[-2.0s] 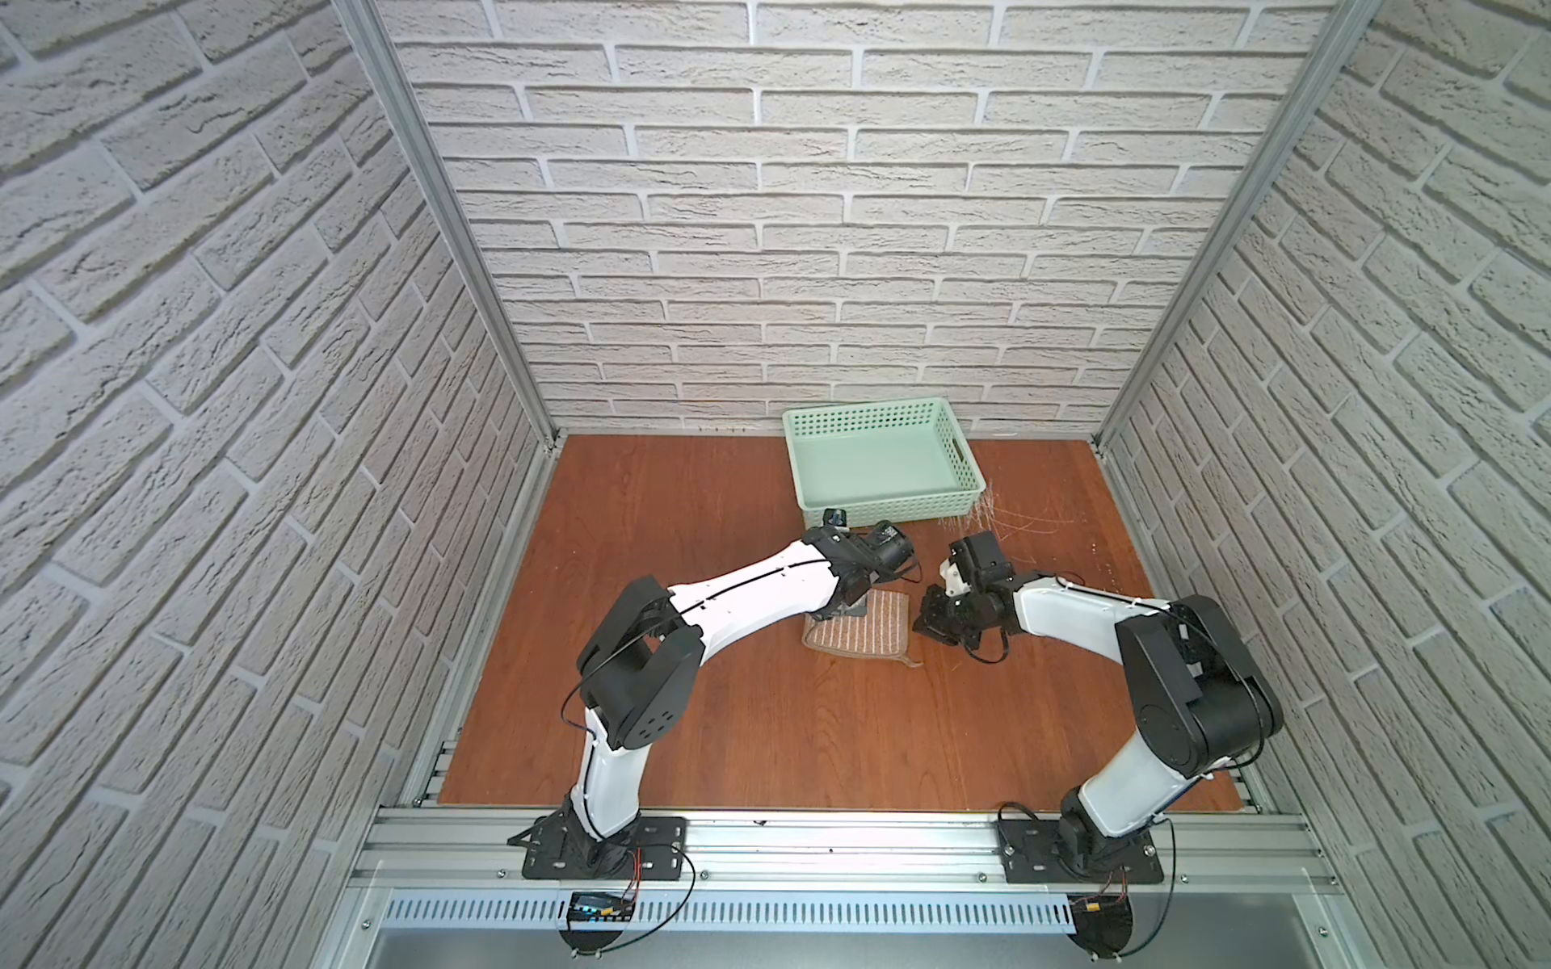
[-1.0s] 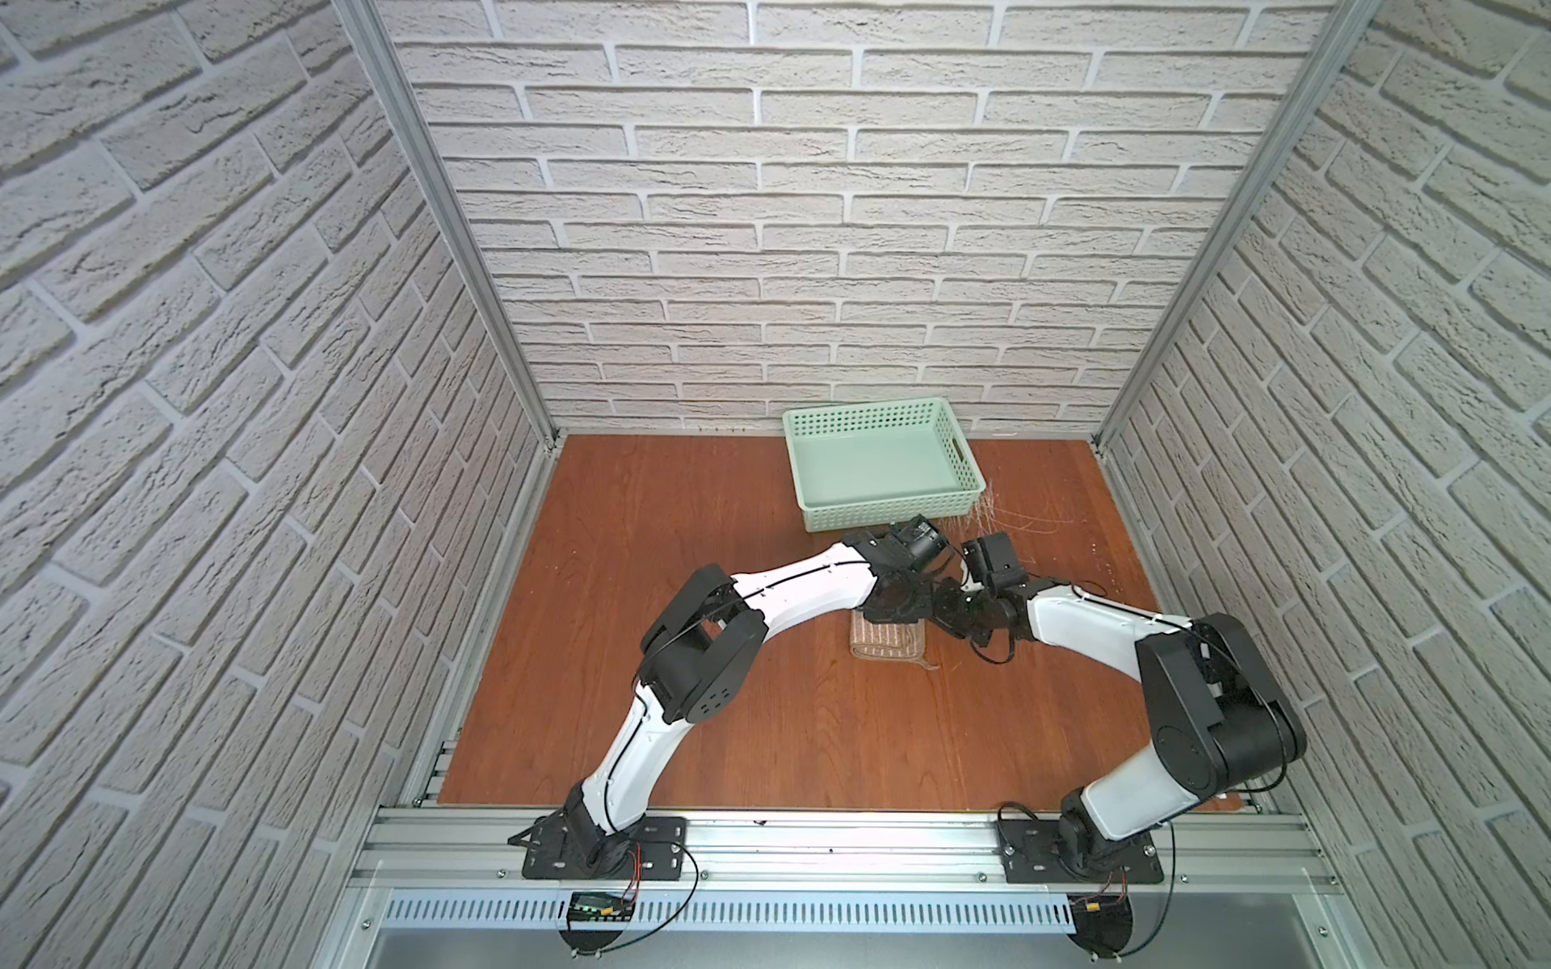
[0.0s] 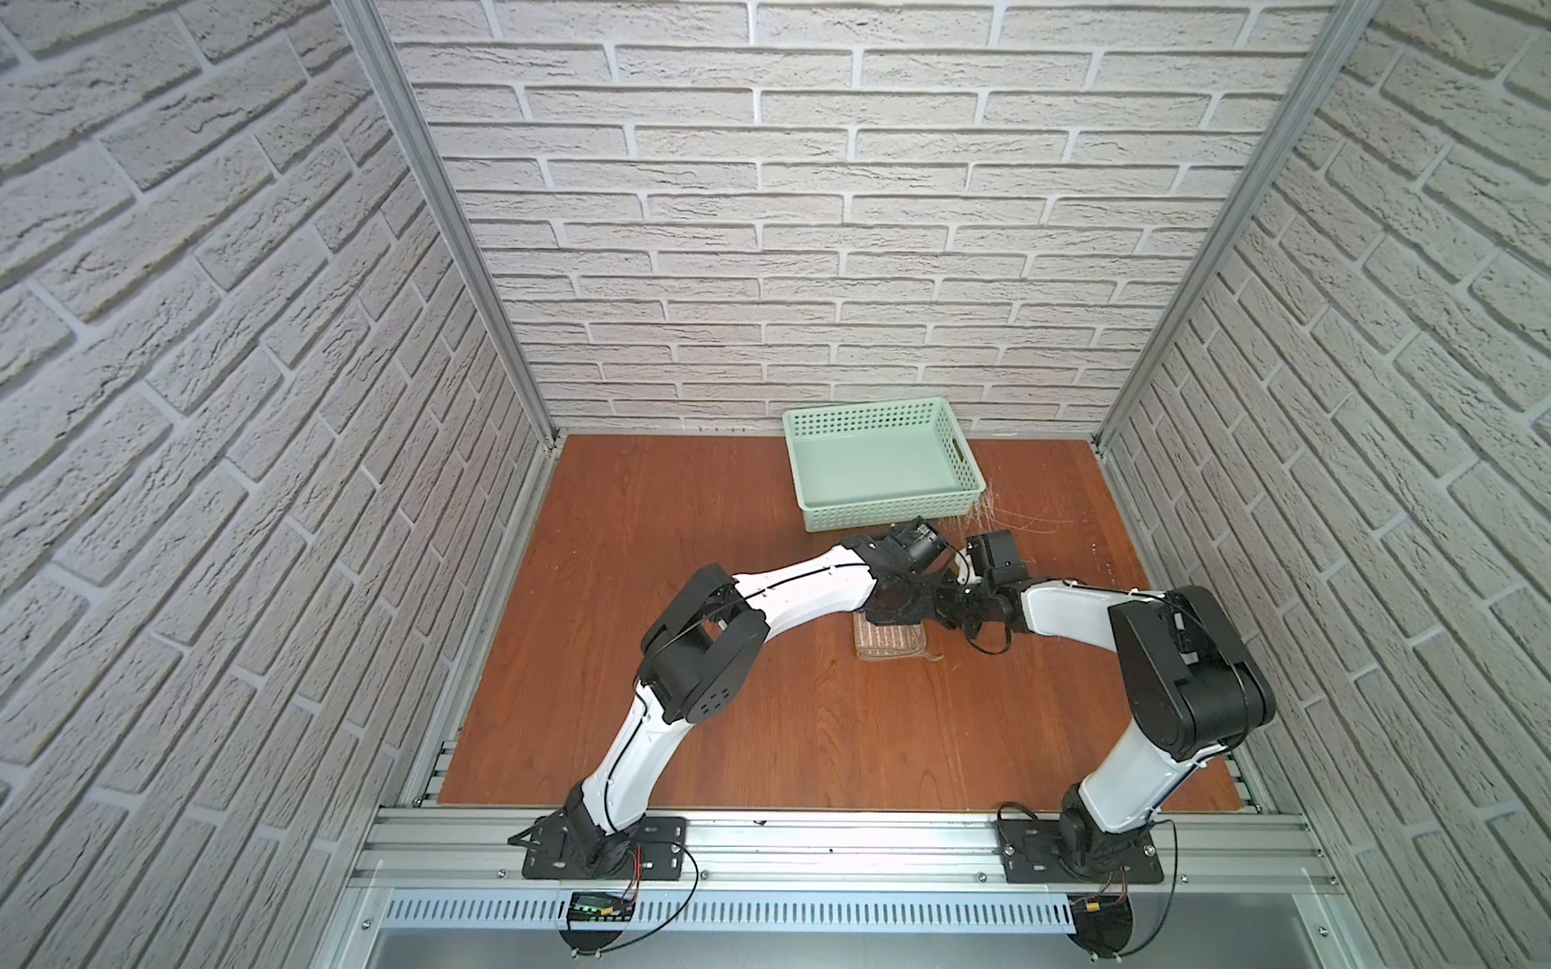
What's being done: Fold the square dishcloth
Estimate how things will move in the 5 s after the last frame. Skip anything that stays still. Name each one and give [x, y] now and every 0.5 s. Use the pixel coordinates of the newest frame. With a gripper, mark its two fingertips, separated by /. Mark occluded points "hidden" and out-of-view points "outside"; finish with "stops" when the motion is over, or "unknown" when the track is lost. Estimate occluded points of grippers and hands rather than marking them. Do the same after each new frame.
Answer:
robot's left gripper: [899, 616]/[899, 616] [909, 615]/[909, 615] [916, 613]/[916, 613] [918, 617]/[918, 617] [923, 615]/[923, 615] [924, 617]/[933, 616] [930, 612]/[951, 609] [930, 607]/[946, 603] [929, 618]/[942, 615] stops
robot's right gripper: [914, 620]/[915, 621] [916, 622]/[916, 622] [927, 619]/[928, 619] [922, 612]/[922, 613] [920, 607]/[920, 607] [944, 612]/[944, 613] [956, 611]/[957, 612] [962, 609]/[968, 612] [955, 634]/[971, 642] [935, 639]/[954, 645] [928, 630]/[944, 634]

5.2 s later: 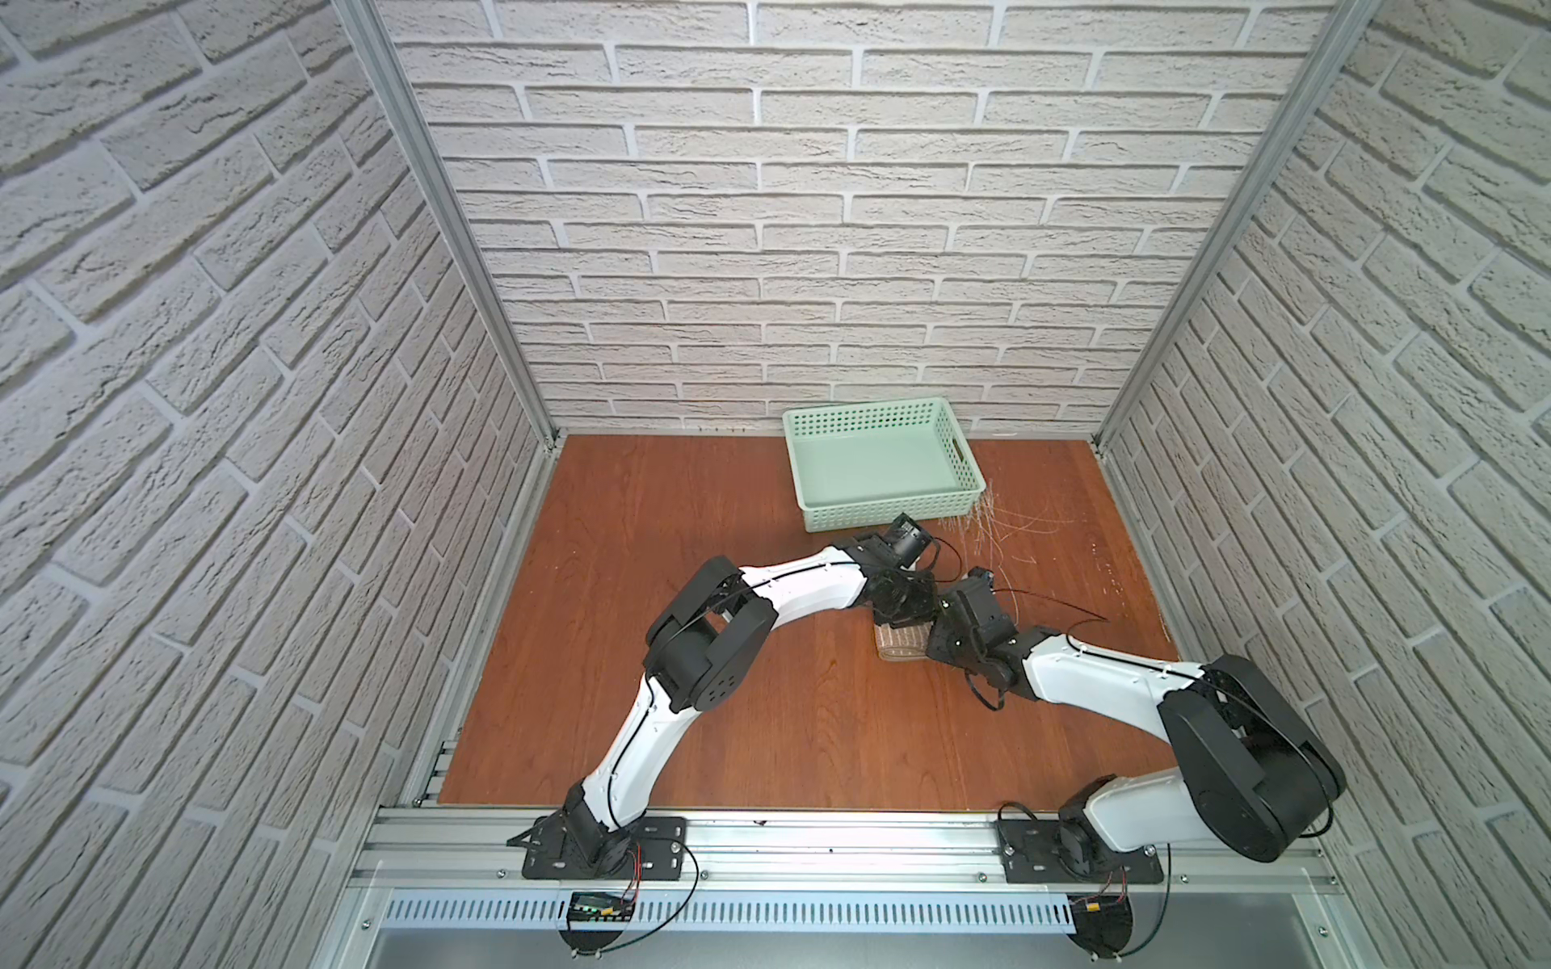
robot's left gripper: [929, 620]/[943, 617] [924, 614]/[941, 610] [903, 603]/[909, 601] [895, 640]/[899, 639] [890, 635]/[904, 632] [898, 623]/[911, 620] [899, 591]/[909, 589] [888, 600]/[897, 598] [881, 596]/[897, 592] [902, 602]/[917, 599] [919, 639]/[932, 636]
robot's right gripper: [933, 635]/[942, 638] [939, 637]/[943, 638] [940, 638]/[944, 639] [943, 639]/[947, 640] [957, 627]/[970, 632] [962, 611]/[972, 614] [947, 597]/[954, 599] [948, 605]/[952, 606] [951, 591]/[956, 593] stops

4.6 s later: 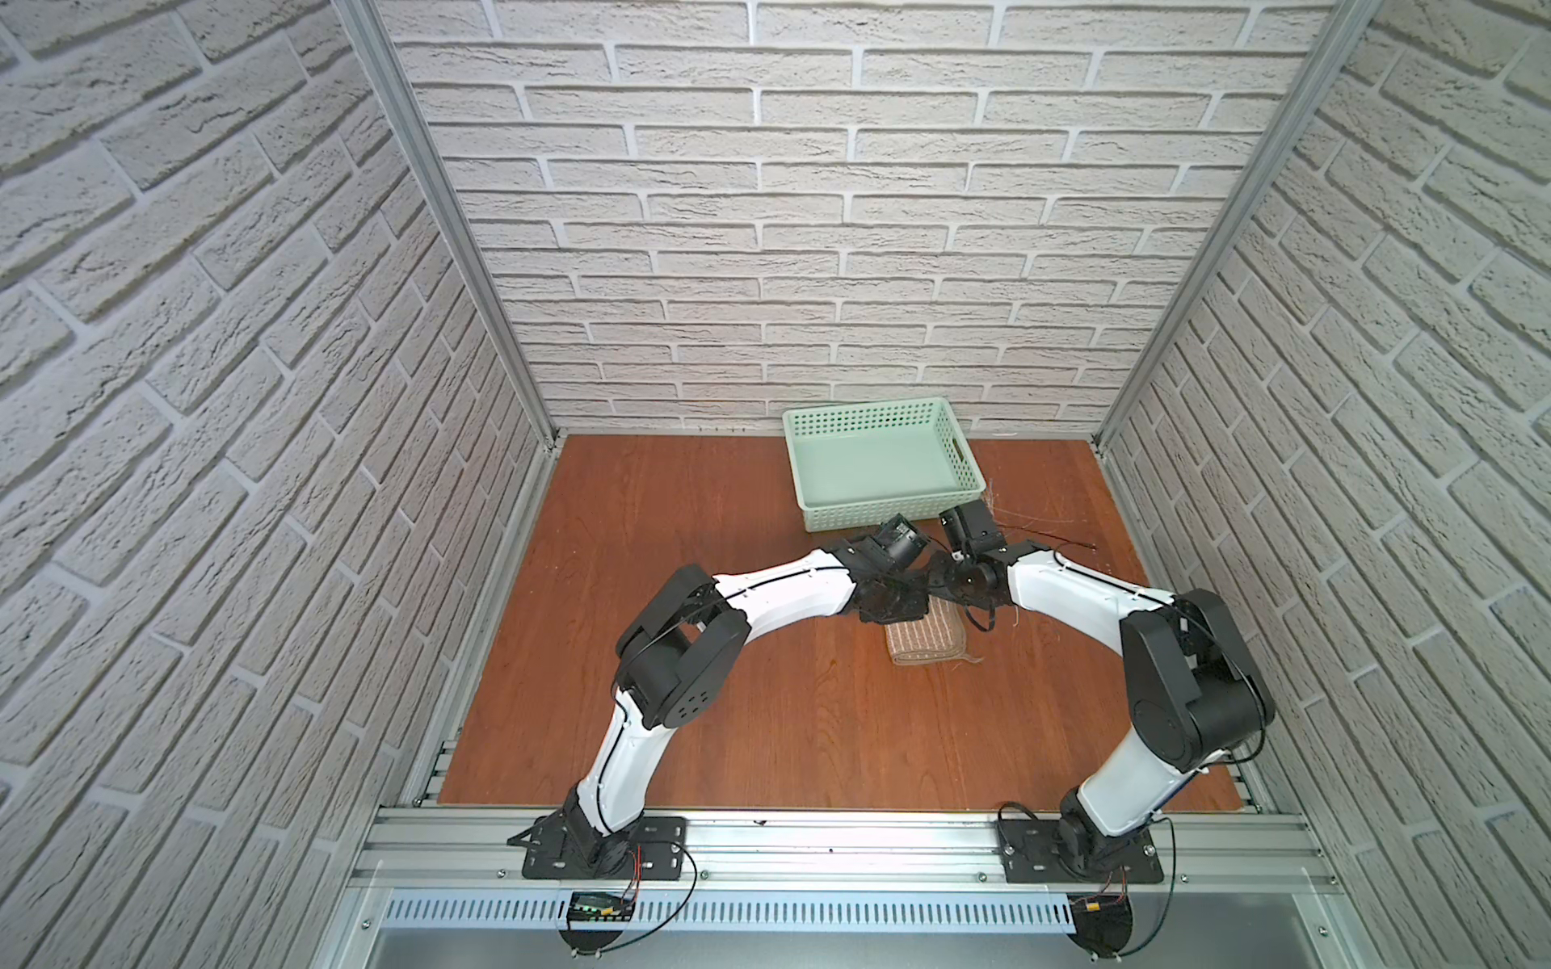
striped brown dishcloth: [923, 625] [925, 627] [923, 627] [919, 626] [908, 623] [889, 618] stops
robot's left gripper: [913, 612]/[927, 609] [919, 639]/[933, 636] [918, 638]/[941, 633] [896, 625]/[949, 616] [830, 608]/[883, 594] [747, 602]/[798, 578] [664, 584]/[717, 552] [593, 576]/[654, 548] [570, 567]/[632, 546] [583, 566]/[644, 554] [591, 554]/[651, 547]
robot's right gripper: [940, 583]/[944, 585] [942, 586]/[946, 588] [950, 575]/[961, 579] [966, 610]/[978, 614] [956, 625]/[967, 629] [927, 617]/[937, 620] [959, 579]/[985, 585] [1041, 538]/[1112, 561] [1050, 560]/[1116, 580] [1029, 557]/[1089, 572] [1007, 567]/[1064, 576]

